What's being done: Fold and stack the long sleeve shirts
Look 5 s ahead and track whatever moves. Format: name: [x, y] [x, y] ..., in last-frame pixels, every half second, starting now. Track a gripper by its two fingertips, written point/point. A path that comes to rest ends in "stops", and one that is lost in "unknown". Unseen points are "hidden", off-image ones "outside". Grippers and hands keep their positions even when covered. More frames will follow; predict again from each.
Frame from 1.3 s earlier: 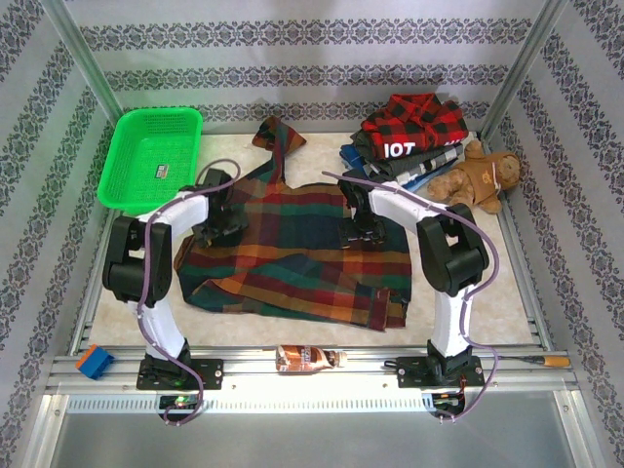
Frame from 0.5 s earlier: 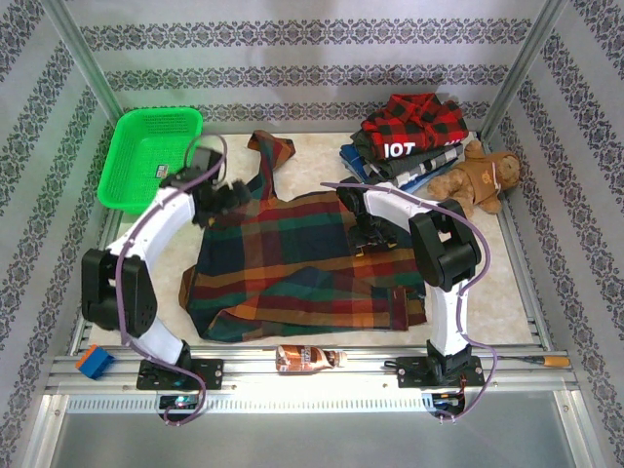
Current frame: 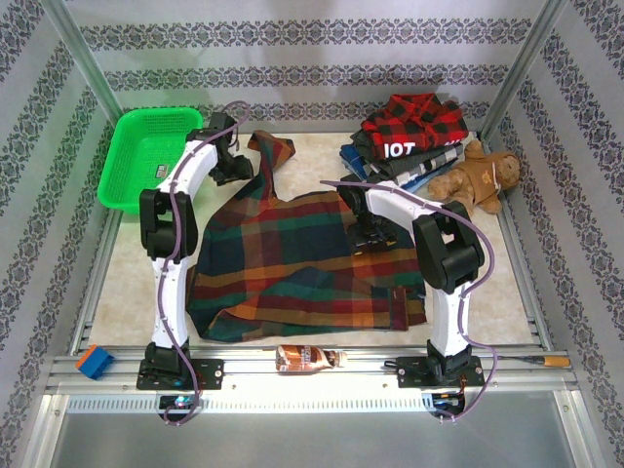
multicolour plaid long sleeve shirt: [298, 264] [298, 264] [298, 264] [298, 264] [297, 263] [296, 263] [294, 263] [280, 269] [269, 274] stops
robot's left gripper: [230, 181]/[246, 178] [238, 178]/[250, 177] [245, 188]/[256, 187] [245, 185]/[245, 185] [239, 170]/[240, 170] [235, 169]/[235, 169] [218, 173]/[218, 173] [197, 188]/[197, 188] [182, 187]/[183, 187] [185, 188]/[186, 187] [187, 189]/[188, 188]
robot's right gripper: [363, 251]/[387, 244] [361, 248]/[386, 241] [362, 247]/[386, 240] [364, 226]/[389, 223] [378, 193]/[403, 196] [381, 197]/[402, 199] [359, 214]/[380, 214] [321, 237]/[341, 236] [296, 246]/[316, 246] [325, 186]/[345, 188] [326, 196]/[343, 194]

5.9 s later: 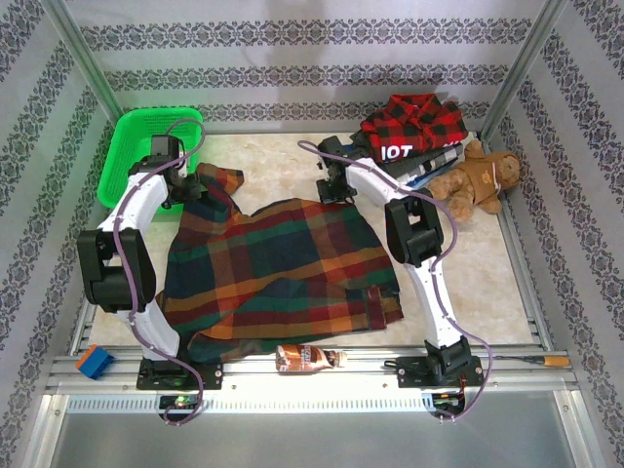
multicolour plaid long sleeve shirt: [269, 274] [269, 274] [269, 274] [269, 275] [268, 277] [268, 279] [267, 281] [266, 283] [263, 286] [260, 289] [259, 290]
robot's left gripper: [188, 195]/[189, 195] [188, 201]/[188, 201] [189, 201]/[190, 201] [189, 201]/[190, 201] [191, 208]/[191, 208] [190, 217]/[190, 217] [190, 226]/[191, 226] [191, 227]/[191, 226] [191, 229]/[191, 229] [191, 231]/[191, 231] [191, 234]/[192, 234]
robot's right gripper: [331, 199]/[331, 198] [322, 200]/[337, 197] [340, 195]/[356, 194] [339, 211]/[351, 210] [340, 225]/[340, 225] [327, 251]/[327, 250] [325, 254]/[337, 252] [321, 245]/[333, 245] [300, 271]/[310, 267] [291, 267]/[302, 260] [279, 270]/[289, 265]

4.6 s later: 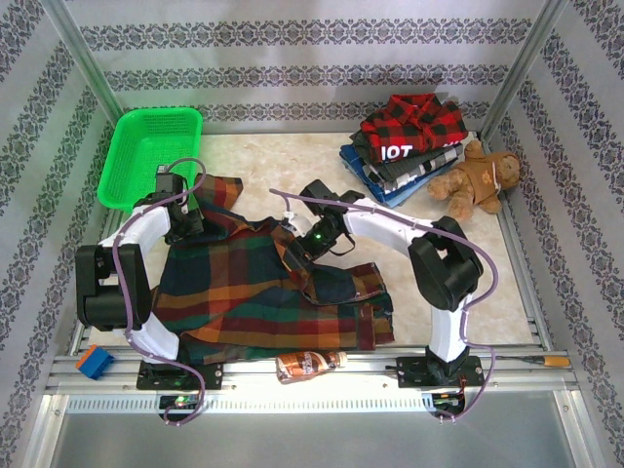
multicolour plaid long sleeve shirt: [259, 290] [259, 290] [259, 290] [259, 290] [260, 287] [270, 280] [281, 265] [288, 252] [287, 259] [288, 267] [289, 268]
robot's left gripper: [191, 231]/[191, 231] [191, 234]/[192, 234] [191, 234]/[192, 234] [191, 234]/[192, 234] [192, 233]/[192, 233] [193, 209]/[193, 209] [193, 192]/[193, 192] [195, 187]/[196, 187] [194, 207]/[195, 207] [191, 240]/[192, 240] [193, 257]/[197, 255]
robot's right gripper: [287, 267]/[298, 260] [280, 269]/[290, 263] [300, 264]/[312, 259] [301, 271]/[311, 268] [315, 257]/[315, 257] [346, 195]/[347, 195] [362, 174]/[362, 174] [364, 175]/[364, 175] [378, 194]/[378, 194] [384, 220]/[385, 220] [384, 239]/[384, 238]

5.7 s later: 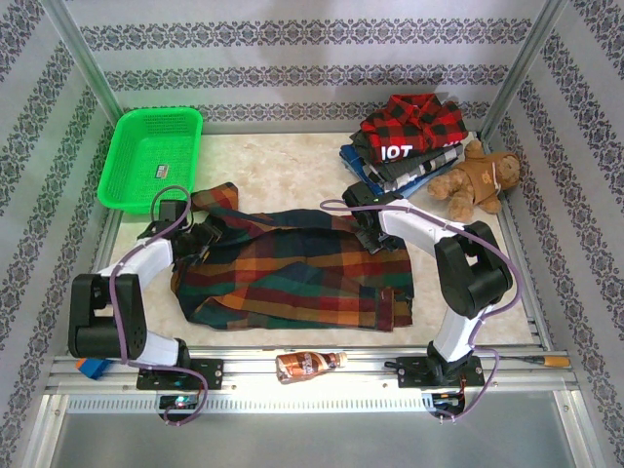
robot's left gripper: [207, 251]/[217, 237] [208, 237]/[210, 232] [202, 227]/[202, 227] [198, 244]/[198, 244] [196, 257]/[196, 257] [176, 234]/[193, 213] [185, 226]/[207, 211] [190, 236]/[207, 224] [209, 212]/[212, 210] [227, 172]/[228, 172] [180, 219]/[199, 201]
robot's right gripper: [384, 240]/[384, 239] [383, 240]/[384, 240] [388, 240]/[388, 239] [394, 246]/[395, 246] [395, 264]/[400, 261] [372, 247]/[397, 238] [345, 244]/[369, 236] [343, 243]/[367, 236] [343, 242]/[366, 235] [332, 230]/[354, 222] [336, 236]/[360, 228]

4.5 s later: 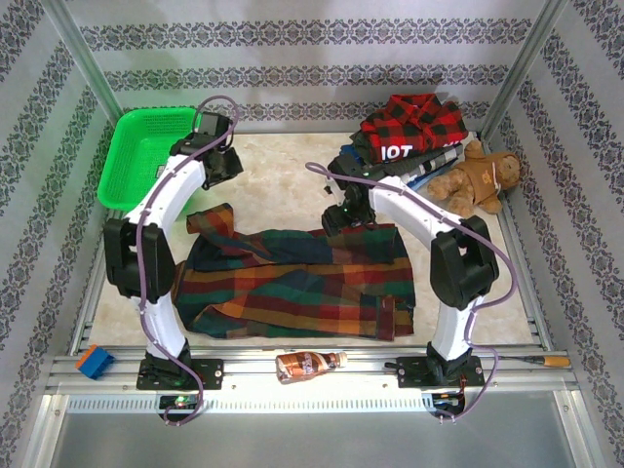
robot's left gripper: [226, 172]/[228, 172] [180, 219]/[199, 200] [195, 234]/[207, 219] [228, 205]/[228, 205] [261, 187]/[261, 187] [296, 195]/[307, 188] [292, 193]/[316, 178] [224, 211]/[248, 191] [229, 261]/[252, 240] [231, 264]/[253, 244] [232, 257]/[250, 234]
robot's right gripper: [332, 230]/[354, 222] [336, 236]/[360, 228] [335, 232]/[359, 224] [336, 233]/[359, 224] [336, 231]/[359, 222] [351, 214]/[375, 215] [338, 188]/[361, 193] [275, 183]/[298, 175] [269, 205]/[286, 185] [280, 200]/[290, 184] [276, 171]/[277, 170]

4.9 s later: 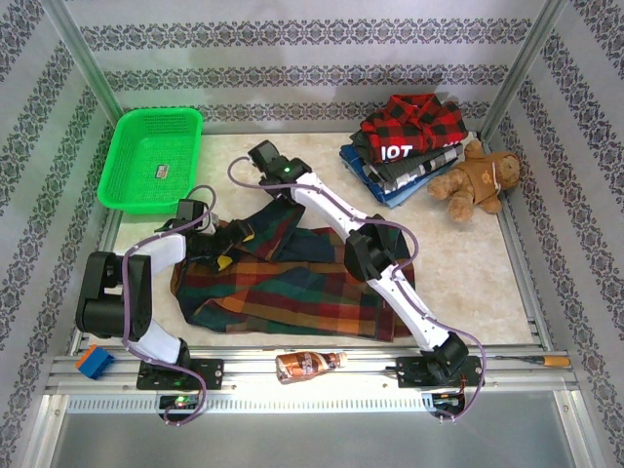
multicolour plaid long sleeve shirt: [293, 277] [289, 265] stops
robot's left gripper: [231, 259]/[251, 237] [230, 238]/[242, 213] [194, 232]/[205, 202] [169, 231]/[185, 201] [215, 231]/[235, 206] [241, 230]/[261, 208] [241, 230]/[263, 211] [235, 223]/[258, 208] [232, 230]/[255, 215] [232, 230]/[255, 215] [237, 221]/[258, 204]
robot's right gripper: [281, 176]/[281, 175] [249, 132]/[250, 132] [223, 180]/[224, 180] [254, 207]/[254, 207] [297, 224]/[304, 228] [341, 249]/[354, 262] [338, 236]/[356, 247] [325, 236]/[340, 242] [323, 238]/[333, 241] [326, 236]/[326, 236] [336, 211]/[336, 211]

